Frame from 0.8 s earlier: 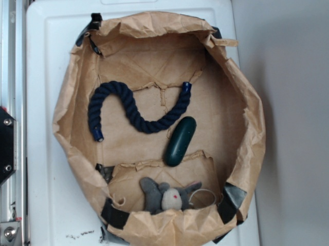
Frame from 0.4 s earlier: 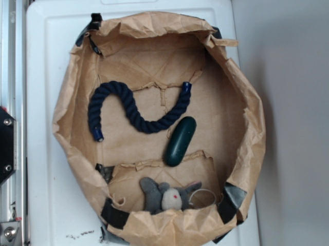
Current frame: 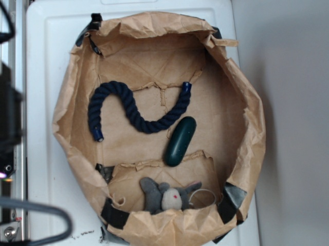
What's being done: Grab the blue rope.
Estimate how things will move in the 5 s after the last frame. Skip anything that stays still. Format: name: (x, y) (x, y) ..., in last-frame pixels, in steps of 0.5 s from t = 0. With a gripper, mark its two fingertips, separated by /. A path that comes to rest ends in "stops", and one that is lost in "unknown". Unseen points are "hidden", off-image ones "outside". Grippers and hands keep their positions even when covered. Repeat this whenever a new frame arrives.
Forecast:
black robot gripper: outside (78, 118)/(70, 174) (109, 131)/(102, 184) (140, 144)/(133, 195) (162, 117)/(154, 170) (150, 99)/(141, 149) (144, 98)/(135, 145) (145, 99)/(136, 145) (149, 101)/(141, 143) (154, 107)/(147, 138) (156, 112)/(151, 127)

